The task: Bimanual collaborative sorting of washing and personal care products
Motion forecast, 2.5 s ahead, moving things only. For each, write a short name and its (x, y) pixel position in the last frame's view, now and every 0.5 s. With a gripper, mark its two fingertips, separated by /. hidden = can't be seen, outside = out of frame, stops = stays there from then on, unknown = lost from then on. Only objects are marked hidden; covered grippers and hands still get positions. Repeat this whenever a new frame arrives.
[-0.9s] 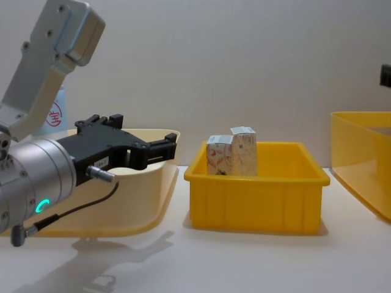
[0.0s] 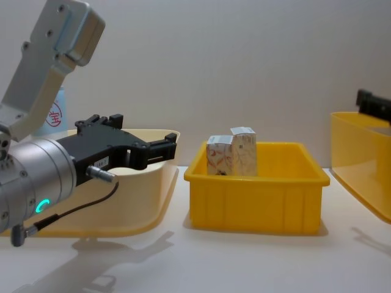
right gripper: (362, 101)/(390, 91) (343, 133)/(390, 123) (338, 142)/(390, 132) stops

